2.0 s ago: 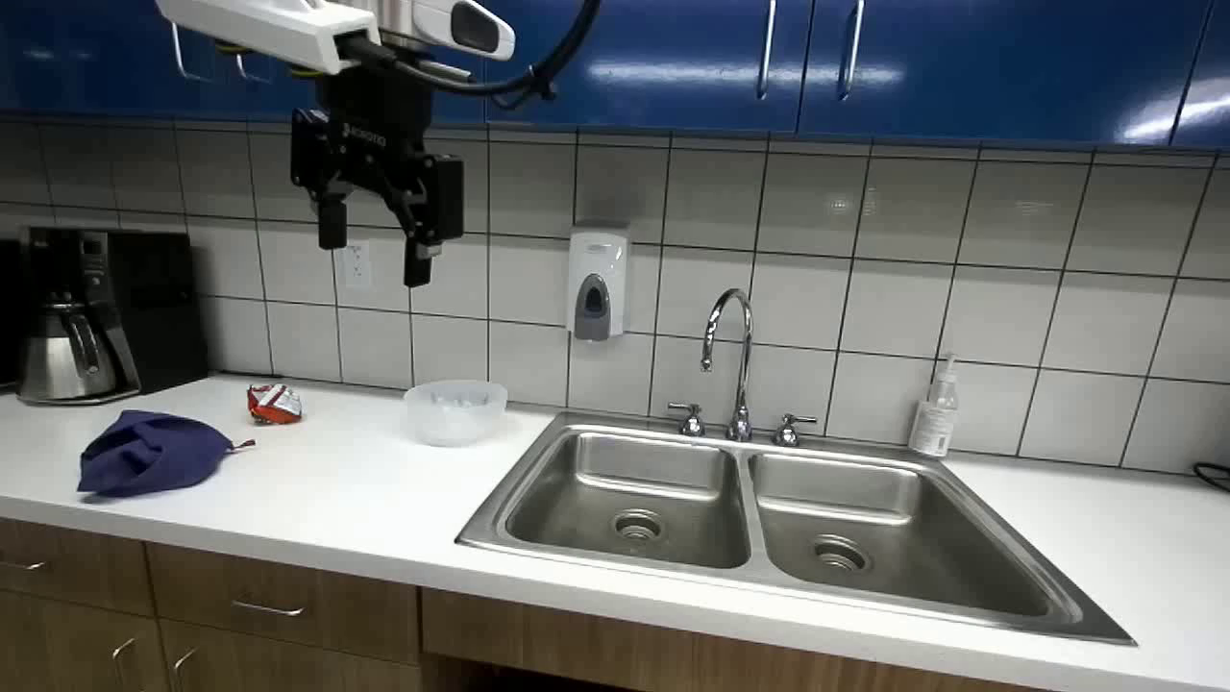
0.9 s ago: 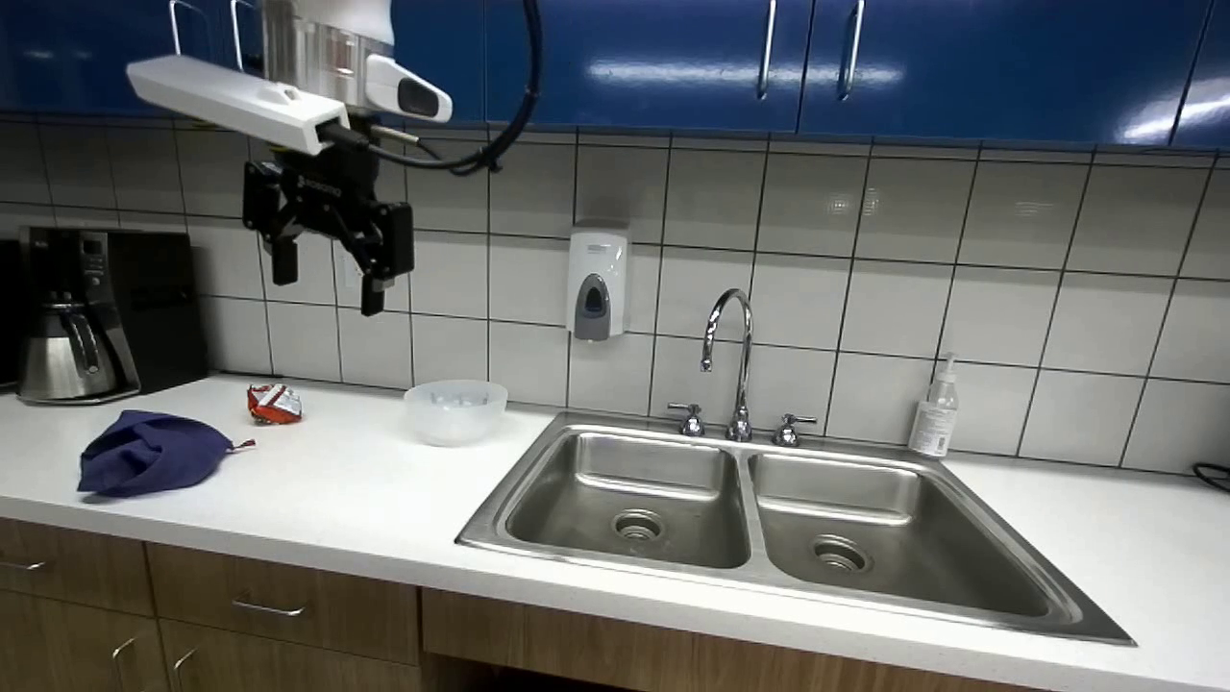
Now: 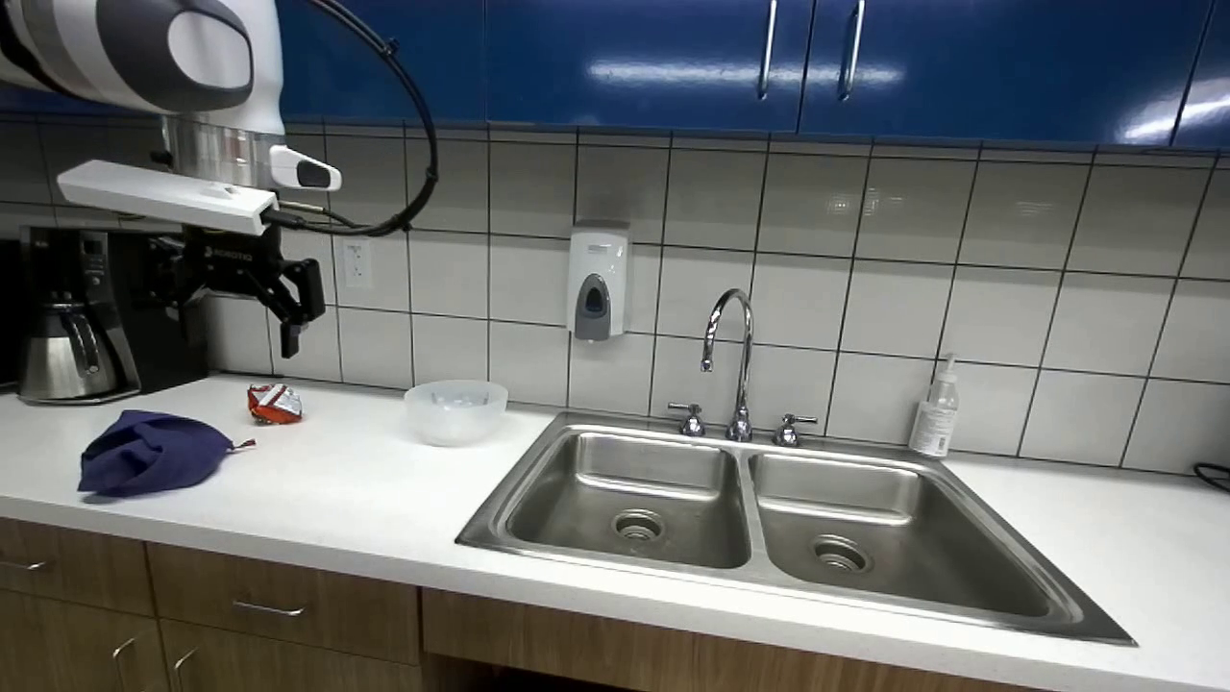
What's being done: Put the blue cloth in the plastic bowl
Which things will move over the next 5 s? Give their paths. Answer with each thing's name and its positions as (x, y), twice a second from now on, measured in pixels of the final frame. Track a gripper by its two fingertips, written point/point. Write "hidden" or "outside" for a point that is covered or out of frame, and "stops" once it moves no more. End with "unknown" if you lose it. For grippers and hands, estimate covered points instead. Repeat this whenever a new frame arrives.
gripper: (288, 354)/(196, 344) (242, 355)/(147, 354) (205, 361)/(111, 364) (179, 371)/(87, 377) (153, 380)/(64, 393) (140, 400)/(55, 419) (157, 409)/(78, 429) (157, 412)/(78, 432) (168, 421)/(90, 442) (174, 435)/(99, 457) (190, 440)/(120, 463)

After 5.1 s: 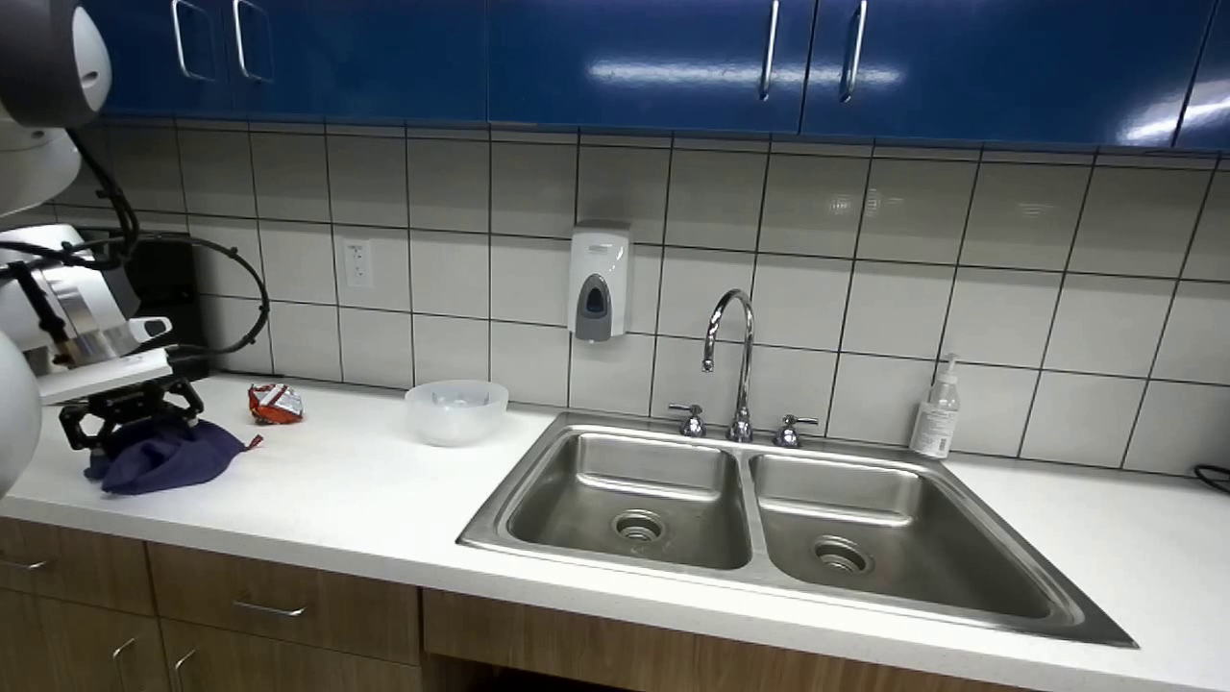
blue cloth: (165, 456) (164, 456) (163, 456) (162, 455) (158, 449) (180, 435) (229, 417) (282, 402) (323, 395) (353, 383) (382, 372)
gripper: (191, 439)/(122, 463) (185, 445)/(140, 461) (170, 454)/(165, 456) (173, 447)/(169, 448) (164, 435)/(159, 436) (176, 418)/(171, 419) (231, 401)/(226, 402) (283, 389)/(280, 390) (318, 381)/(315, 381) (340, 364)/(336, 365) (384, 358)/(380, 359)

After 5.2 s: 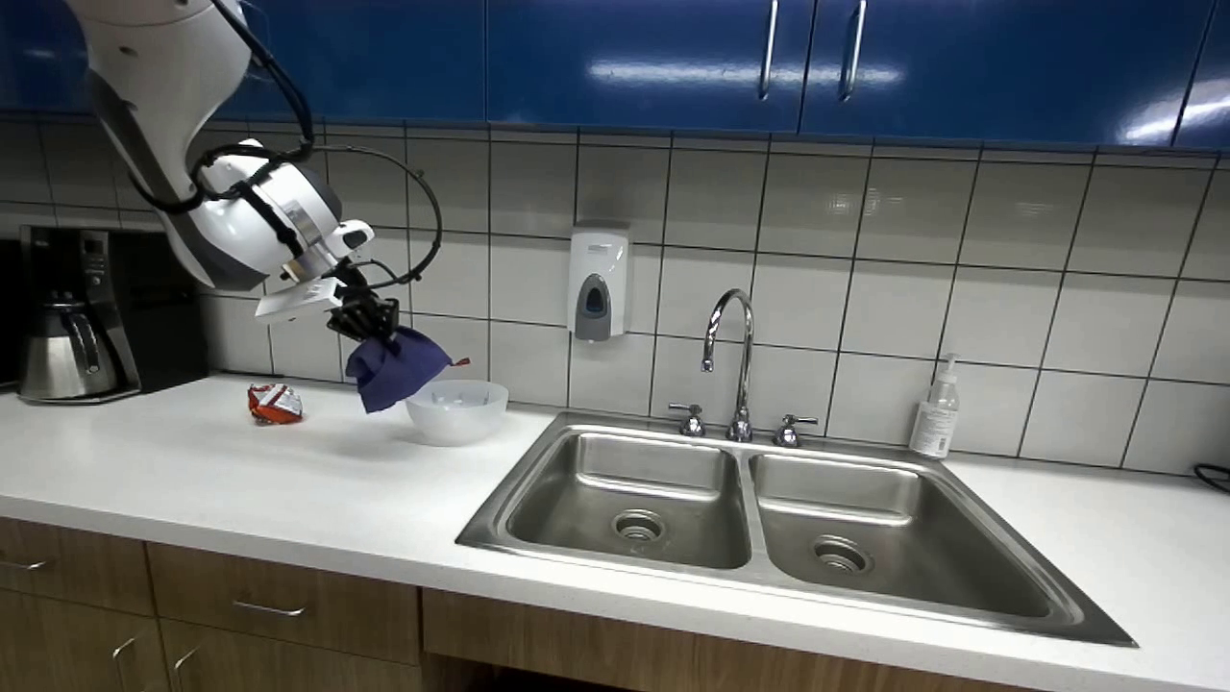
blue cloth: (394, 367) (412, 371) (428, 376) (436, 385) (440, 393) (443, 399) (448, 409) stops
gripper: (395, 353)/(392, 354) (415, 357)/(412, 358) (435, 360)/(432, 361) (454, 377)/(451, 377) (459, 387)/(457, 388) (465, 389)/(459, 390) (467, 384)/(443, 389) (452, 378)/(420, 382) (431, 364)/(396, 367) (386, 364)/(347, 367) (312, 385)/(266, 388)

